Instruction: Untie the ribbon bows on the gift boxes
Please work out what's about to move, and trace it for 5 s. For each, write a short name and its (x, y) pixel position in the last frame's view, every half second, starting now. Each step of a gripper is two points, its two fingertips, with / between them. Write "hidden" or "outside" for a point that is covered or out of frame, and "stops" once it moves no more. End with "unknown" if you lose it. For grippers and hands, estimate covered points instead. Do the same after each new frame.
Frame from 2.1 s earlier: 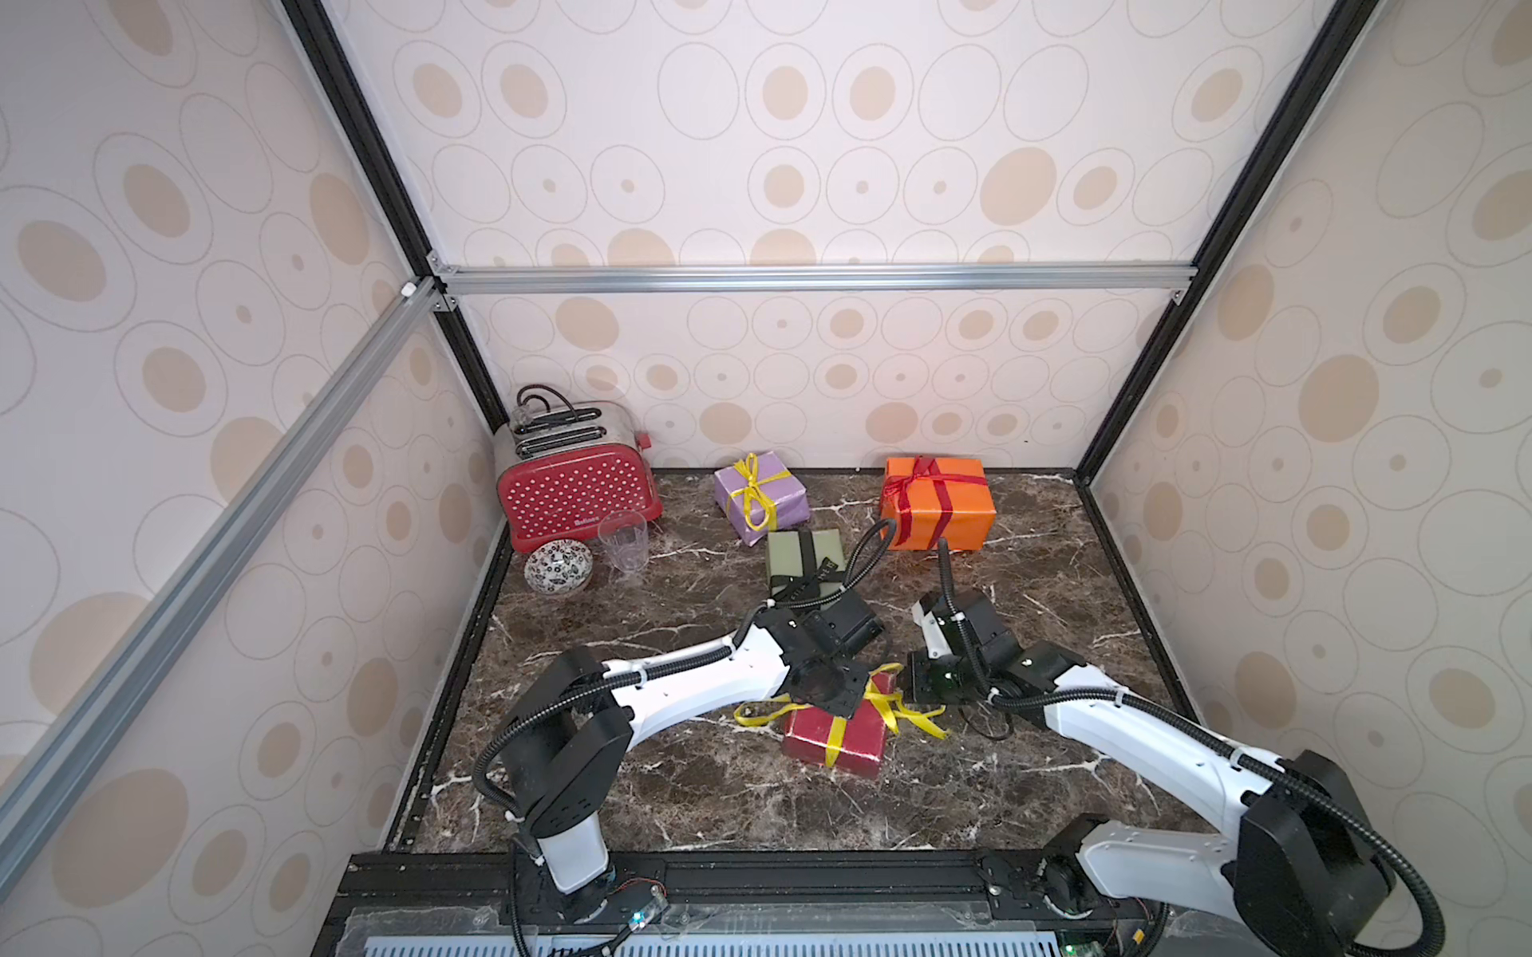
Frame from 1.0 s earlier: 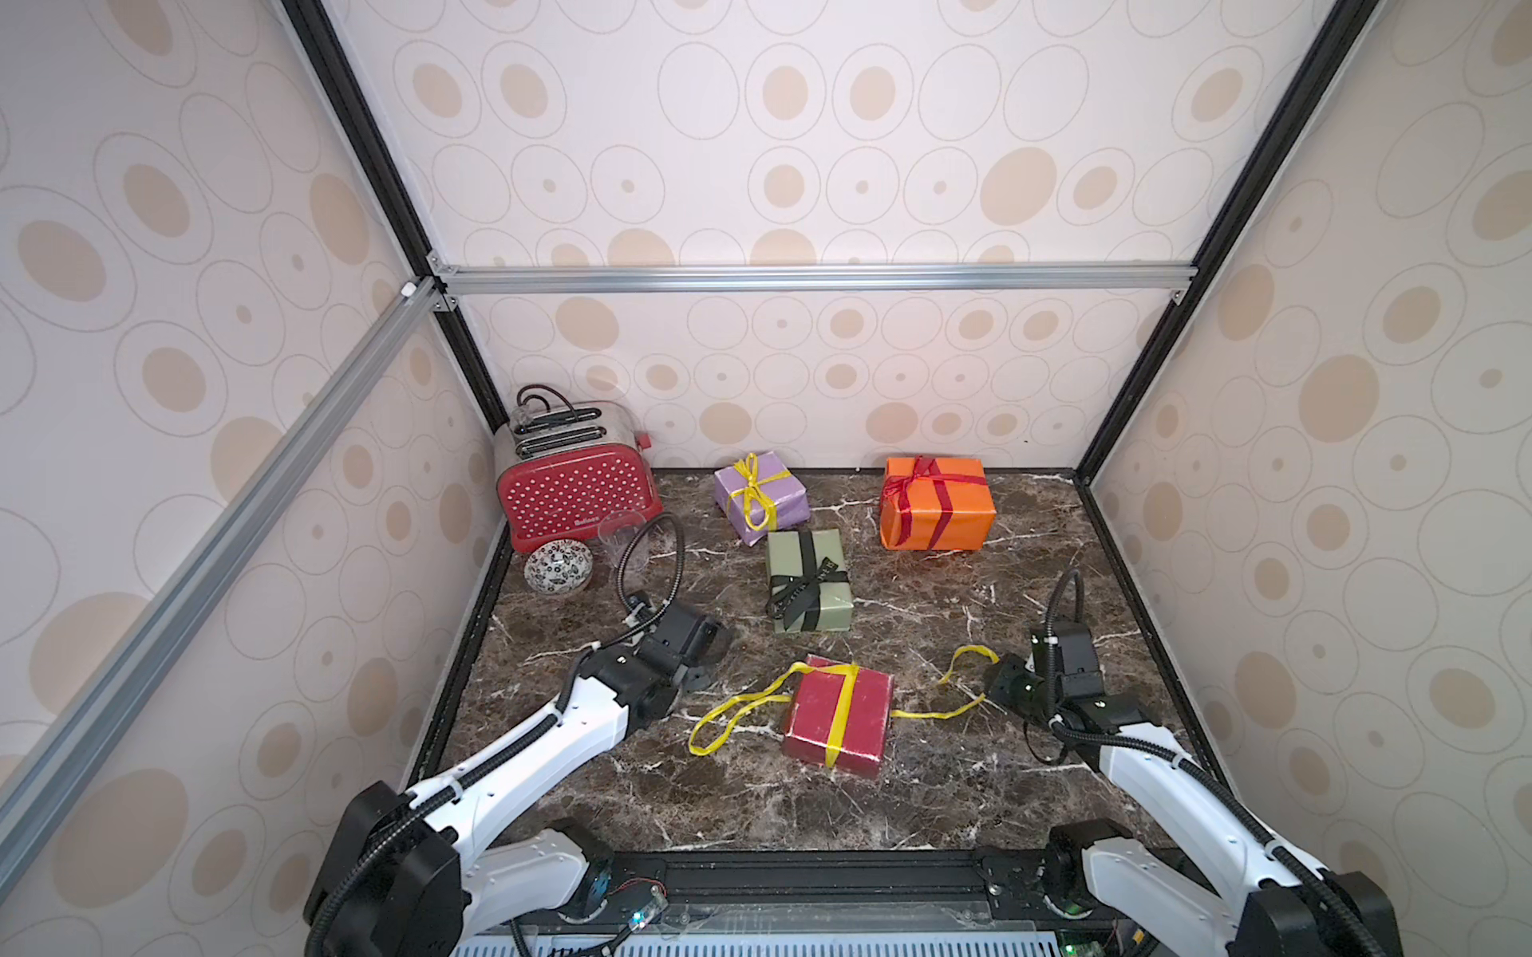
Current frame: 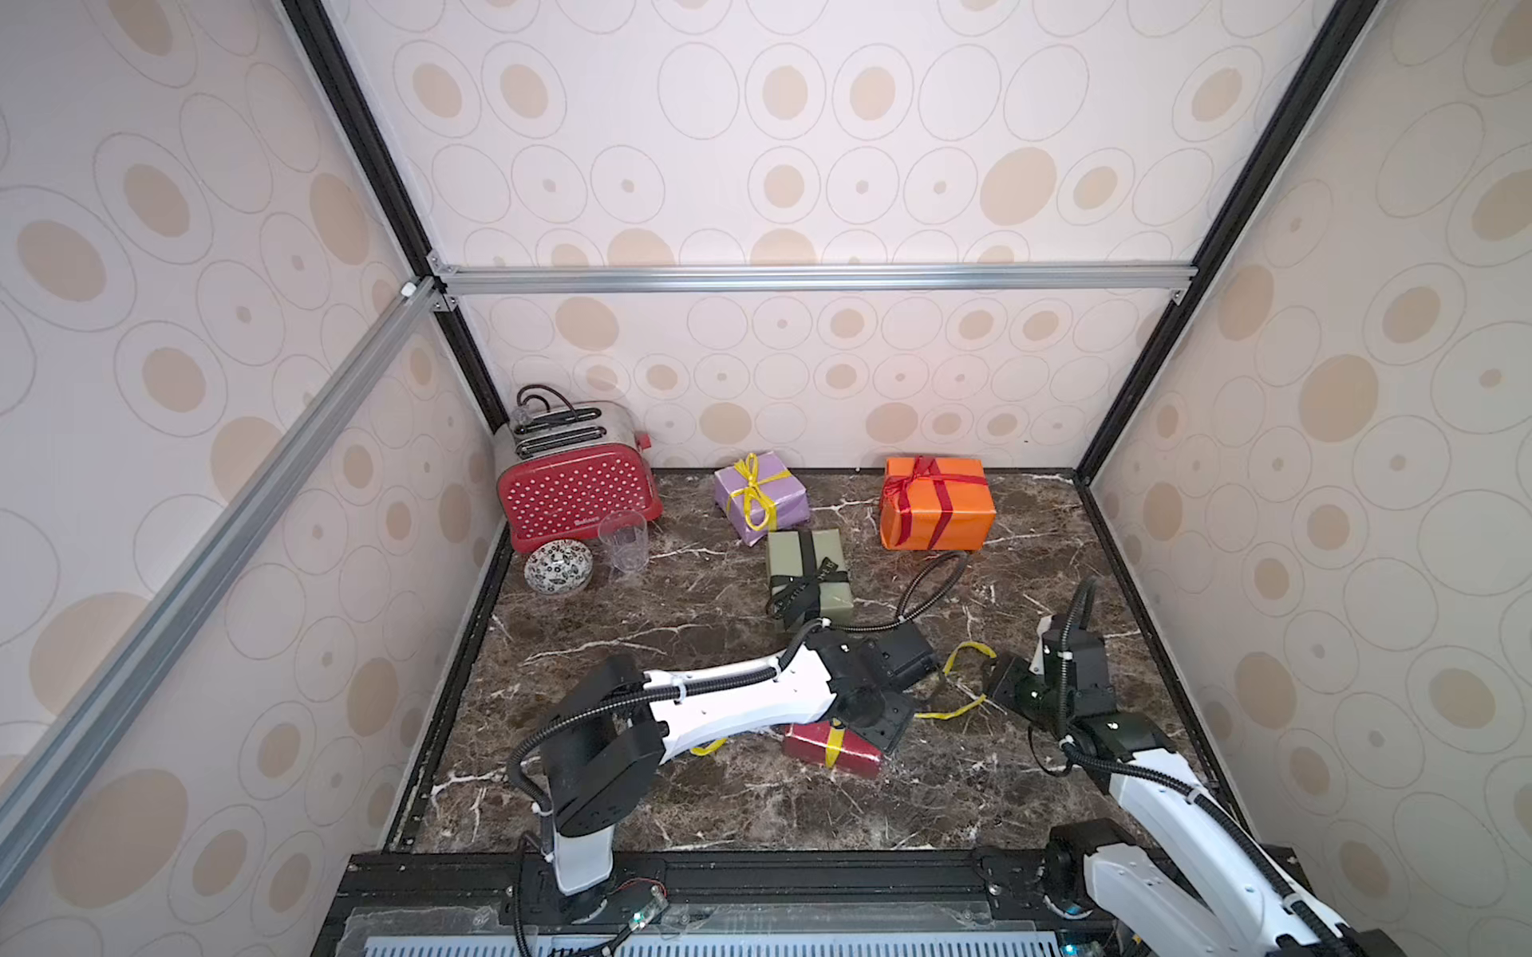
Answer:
dark red gift box: (838, 718) (838, 718) (838, 718) (844, 720) (851, 719) (852, 718) (852, 718) (852, 718) (853, 718) (859, 714) (871, 699)
robot's left gripper: (856, 705)/(895, 726) (830, 681)/(868, 696) (840, 692)/(864, 701) (861, 694)/(861, 694) (897, 645)/(898, 645) (854, 649)/(866, 652) (854, 699)/(881, 709) (869, 698)/(880, 702) (880, 699)/(880, 699) (889, 681)/(889, 681) (904, 642)/(904, 642)
robot's right gripper: (985, 664)/(1008, 678) (984, 665)/(1007, 678) (984, 667)/(1007, 680) (981, 666)/(1004, 679) (955, 660)/(975, 671) (945, 665)/(964, 676) stops

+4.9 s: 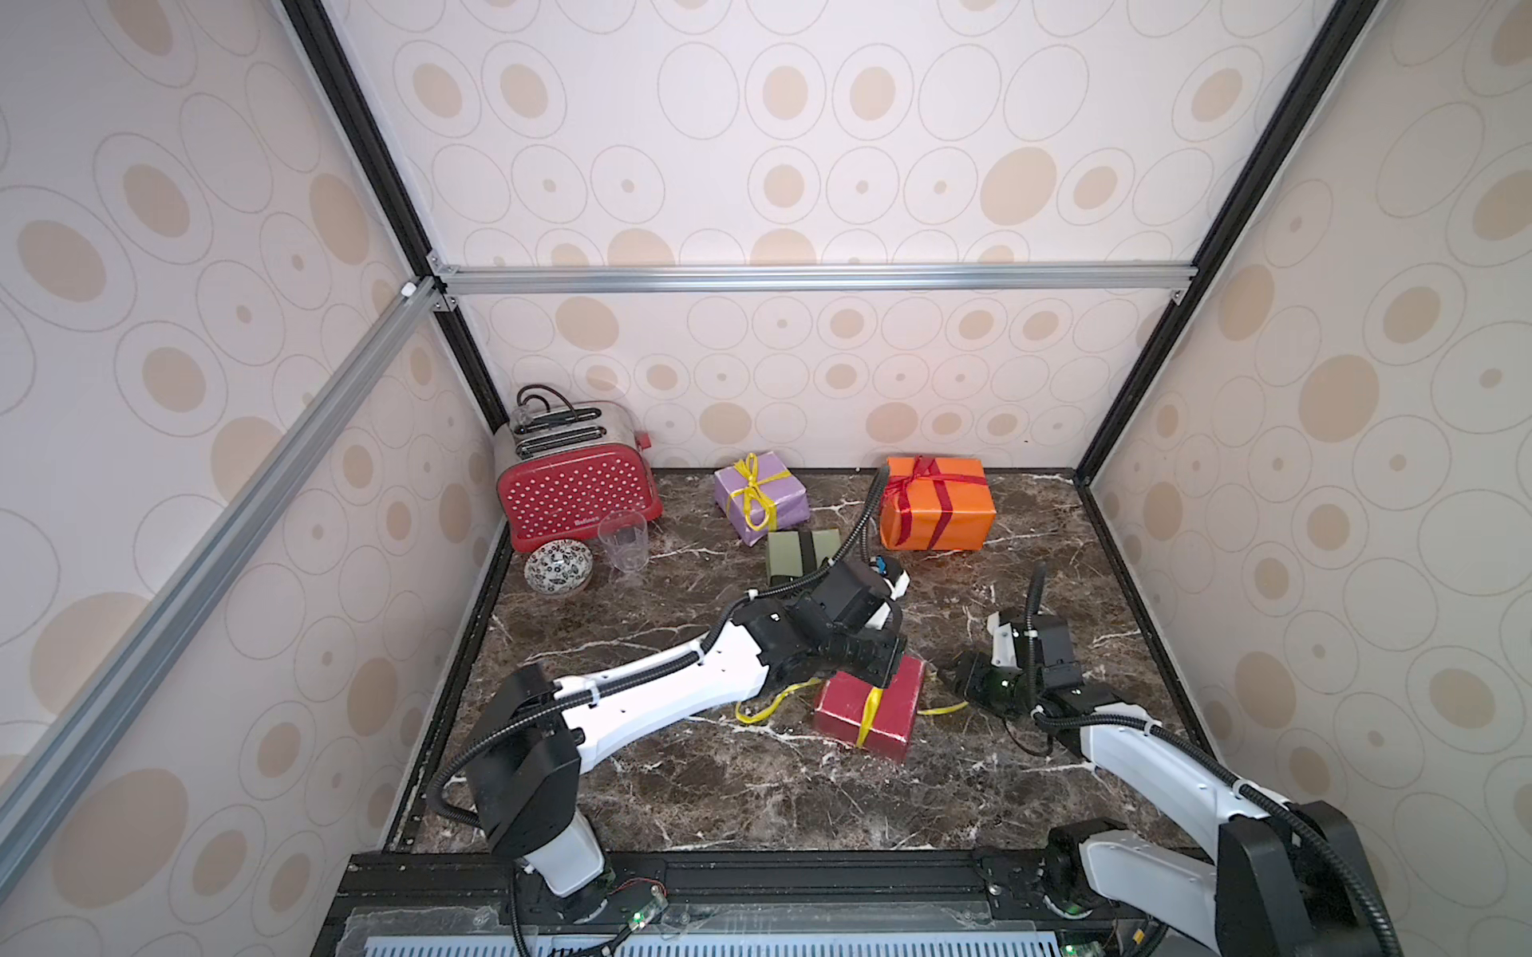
dark red gift box: (869, 701) (880, 692) (870, 687) (869, 687) (866, 679) stops
yellow ribbon: (859, 687) (862, 657) (866, 624) (849, 573) (749, 533) (643, 494) (611, 493) (459, 478) (414, 493) (526, 525) (561, 519)
robot's left gripper: (900, 654)/(900, 654) (912, 575)/(912, 575) (897, 458)/(898, 458) (844, 379)/(844, 379) (680, 304)/(681, 304) (547, 267)/(547, 267) (548, 303)/(548, 303) (243, 272)/(244, 272) (205, 256)/(206, 256) (443, 281)/(443, 281) (448, 280)/(449, 280)
robot's right gripper: (939, 670)/(959, 681) (939, 669)/(962, 681) (939, 667)/(967, 681) (939, 667)/(967, 681) (938, 665)/(966, 679) (938, 664)/(966, 678) (937, 665)/(964, 678) (937, 665)/(964, 679) (935, 665)/(961, 677) (779, 618)/(809, 602) (703, 646)/(725, 628)

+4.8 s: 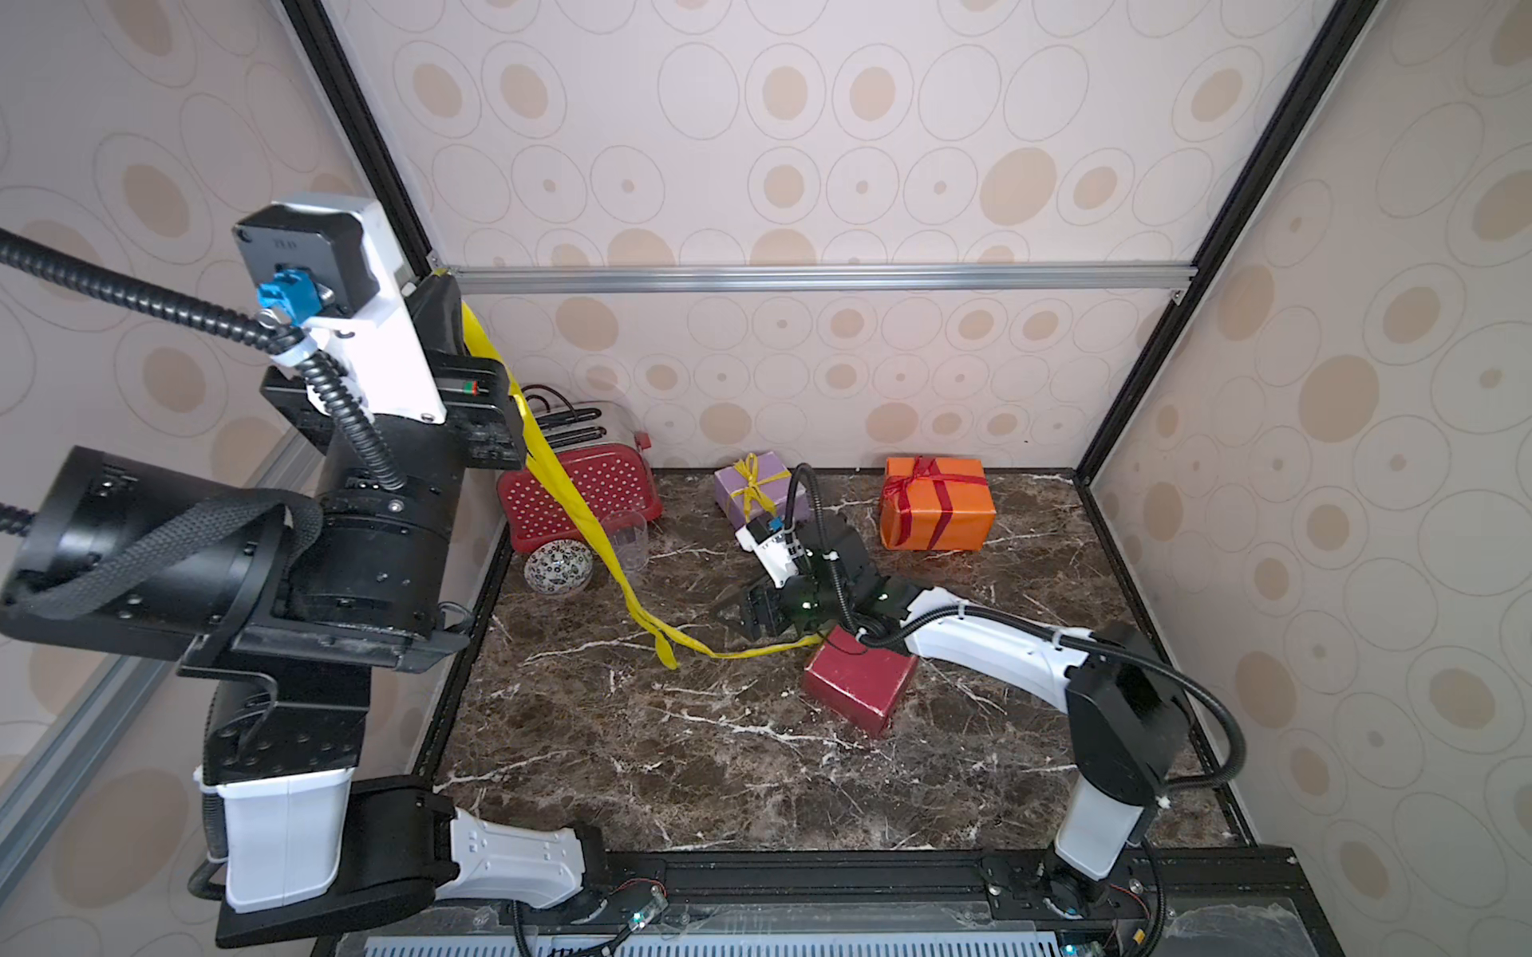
yellow ribbon: (572, 524) (545, 510) (549, 510) (555, 510) (549, 510) (548, 510) (553, 514) (554, 516) (564, 536) (600, 575) (639, 630)
robot's left gripper: (461, 281)/(461, 281) (445, 279)/(445, 279) (445, 281)/(446, 281) (450, 280)/(450, 280) (458, 279)/(459, 279) (442, 280)/(442, 280) (445, 280)/(446, 280) (446, 279)/(446, 279) (453, 279)/(454, 279) (533, 328)/(533, 328) (599, 466)/(599, 466)
robot's right gripper: (713, 611)/(740, 590) (702, 661)/(719, 644) (733, 650)/(755, 637) (743, 651)/(766, 632) (737, 650)/(759, 628) (748, 660)/(768, 638) (768, 655)/(784, 636) (750, 662)/(766, 637) (755, 655)/(756, 654) (713, 618)/(713, 618) (648, 532)/(648, 532)

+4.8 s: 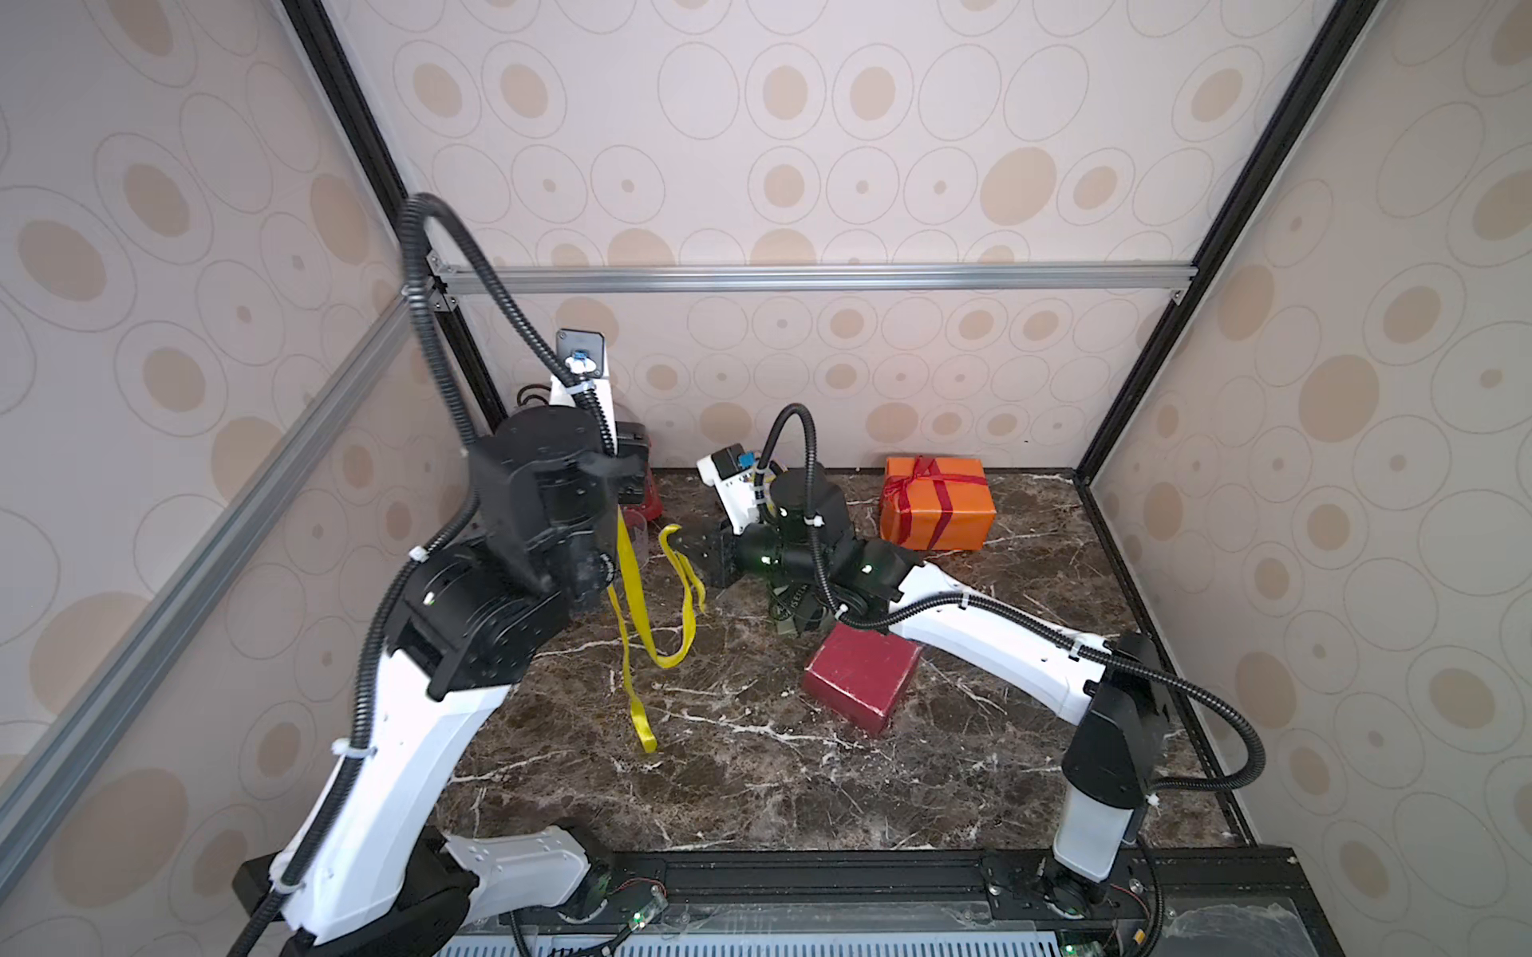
dark red gift box: (862, 670) (862, 670) (862, 670) (862, 670) (873, 667) (931, 650) (982, 629) (1007, 592) (1016, 559) stops
yellow ribbon: (646, 615) (629, 653) (616, 682) (620, 674) stops
robot's left gripper: (591, 402)/(591, 402) (557, 560)/(561, 559) (540, 639)/(608, 615) (538, 644)/(607, 613) (577, 637)/(641, 613) (583, 635)/(646, 612) (583, 635)/(647, 612) (592, 635)/(655, 614) (607, 634)/(668, 615) (612, 634)/(673, 617) (622, 636)/(682, 619)
robot's right gripper: (670, 540)/(670, 540) (635, 616)/(636, 616) (606, 641)/(633, 637) (676, 632)/(713, 622) (745, 679)/(773, 668) (845, 697)/(876, 686) (931, 661)/(965, 659) (977, 616)/(1010, 624) (1004, 582)/(1036, 594) (1021, 569)/(1051, 585) (885, 497)/(910, 506)

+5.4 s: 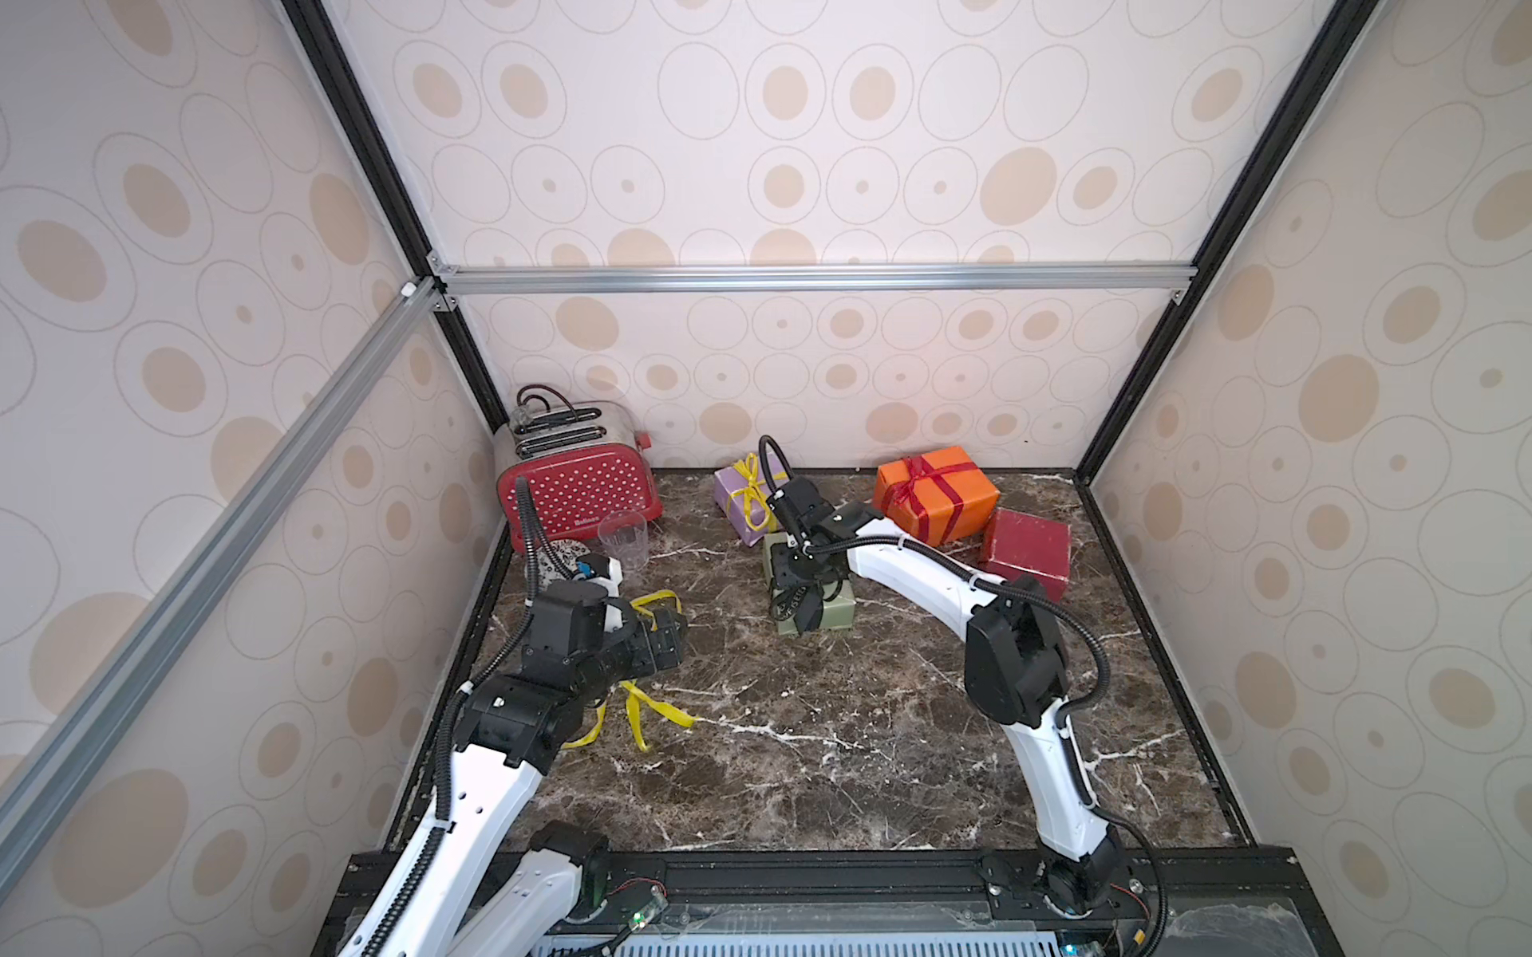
green gift box with black ribbon: (809, 579) (812, 579) (812, 574) (814, 602) (815, 658) stops
robot's left gripper: (626, 637)/(686, 620) (626, 637)/(686, 620) (626, 636)/(686, 620) (626, 636)/(685, 620) (635, 639)/(694, 624) (649, 647)/(708, 636) (715, 659)/(771, 680) (847, 678)/(879, 705) (829, 678)/(857, 700) (831, 692)/(848, 705) (837, 706)/(838, 706)
robot's right gripper: (779, 573)/(803, 571) (794, 566)/(817, 562) (800, 555)/(813, 553) (805, 582)/(805, 582) (805, 637)/(805, 637) (859, 623)/(887, 620) (898, 667)/(921, 671) (873, 666)/(892, 669) stops

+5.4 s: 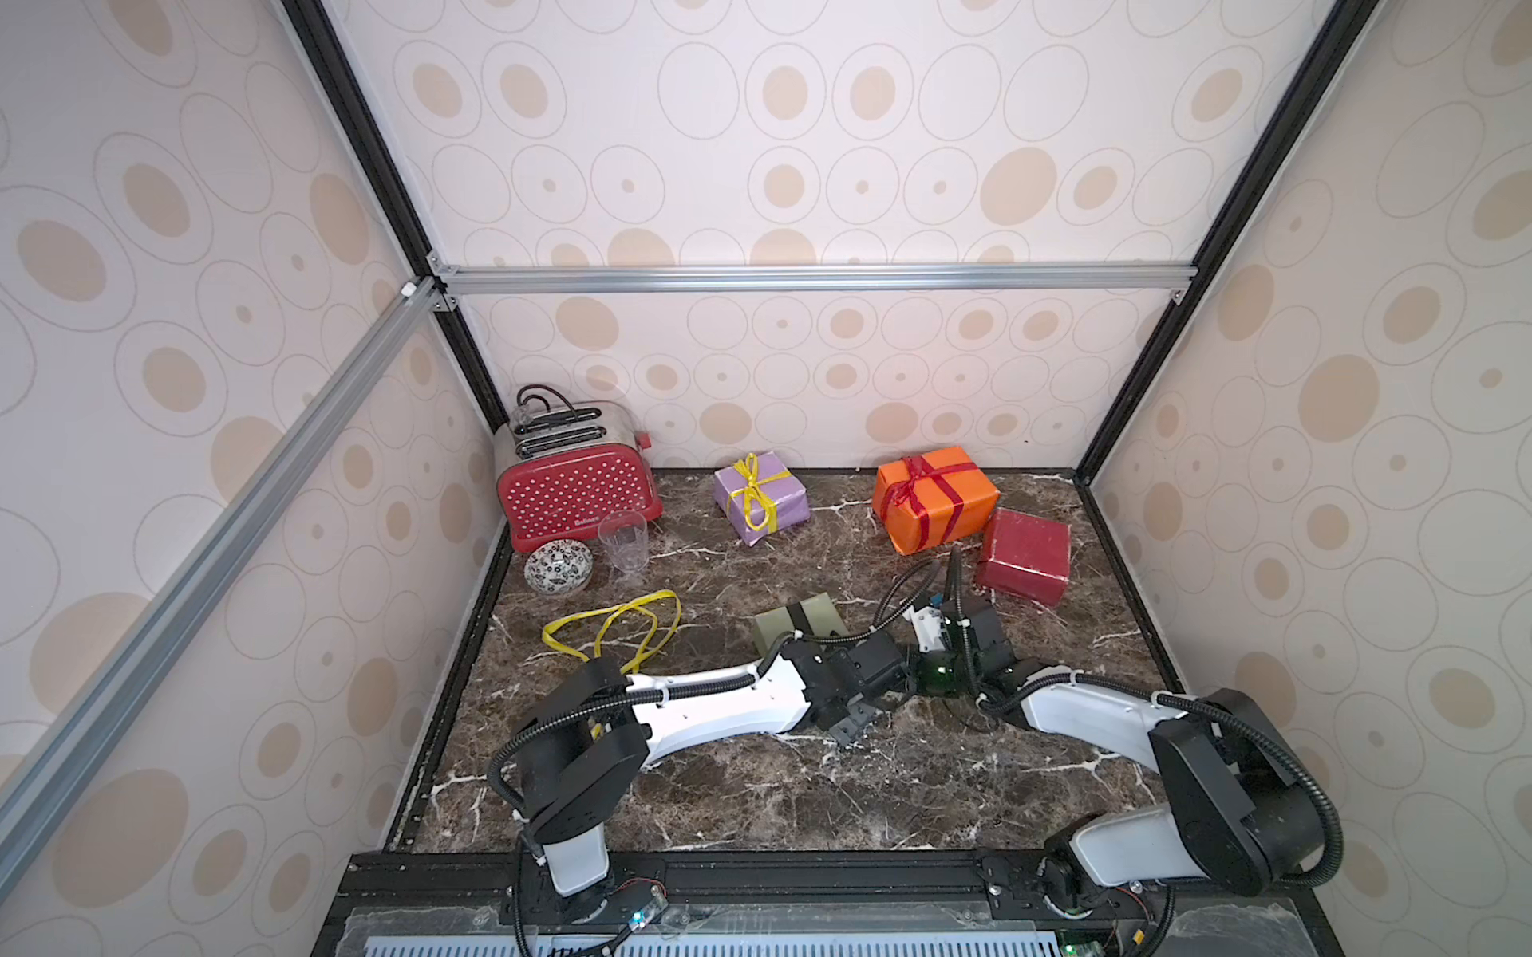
robot's left gripper: (837, 701)/(838, 701) (833, 688)/(834, 688) (831, 690)/(843, 697) (817, 687)/(844, 702) (809, 684)/(838, 699) (814, 693)/(838, 705) (828, 692)/(841, 699) (831, 686)/(843, 691) stops

